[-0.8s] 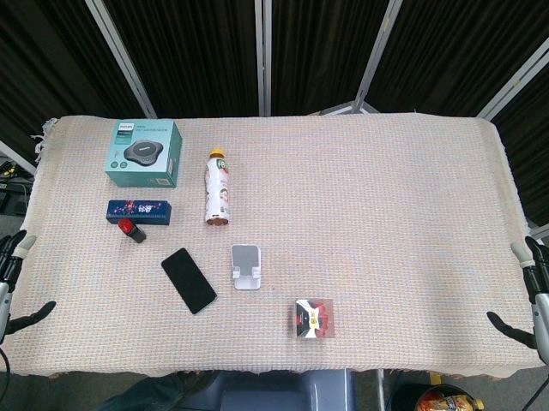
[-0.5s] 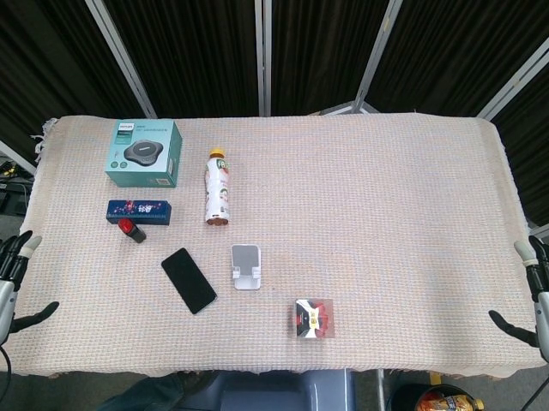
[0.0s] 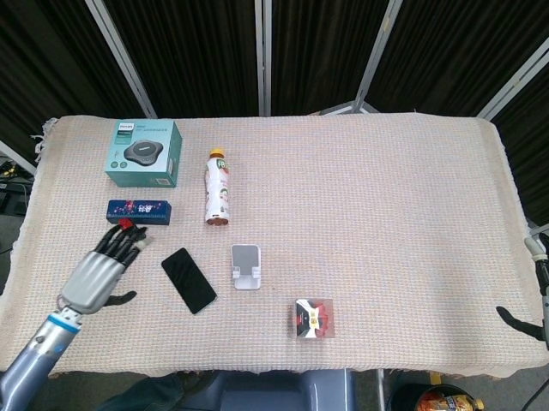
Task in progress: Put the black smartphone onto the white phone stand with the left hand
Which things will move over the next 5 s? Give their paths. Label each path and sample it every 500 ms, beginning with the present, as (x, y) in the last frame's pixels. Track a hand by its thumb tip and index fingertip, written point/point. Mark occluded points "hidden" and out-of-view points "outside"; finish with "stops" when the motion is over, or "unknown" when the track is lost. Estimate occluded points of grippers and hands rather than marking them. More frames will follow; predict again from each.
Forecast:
black smartphone: (189, 281) (189, 281) (189, 281) (189, 281) (189, 283) (181, 259) (216, 250) (238, 247) (241, 245) (244, 246) (246, 248)
left robot hand: (135, 294)/(152, 239) (172, 297)/(195, 265) (185, 301)/(214, 279) (184, 303)/(216, 282) (184, 303)/(216, 282) (178, 279)/(211, 264) (203, 267)/(238, 253) (219, 260)/(255, 247) (223, 255)/(258, 243) (226, 257)/(261, 245) (228, 258)/(262, 246)
right robot hand: (498, 308)/(527, 239) (504, 306)/(533, 238) (507, 306)/(536, 238) (507, 306)/(536, 238) (506, 307)/(535, 238) (504, 307)/(534, 237) (510, 307)/(541, 239) (515, 307)/(547, 241) stops

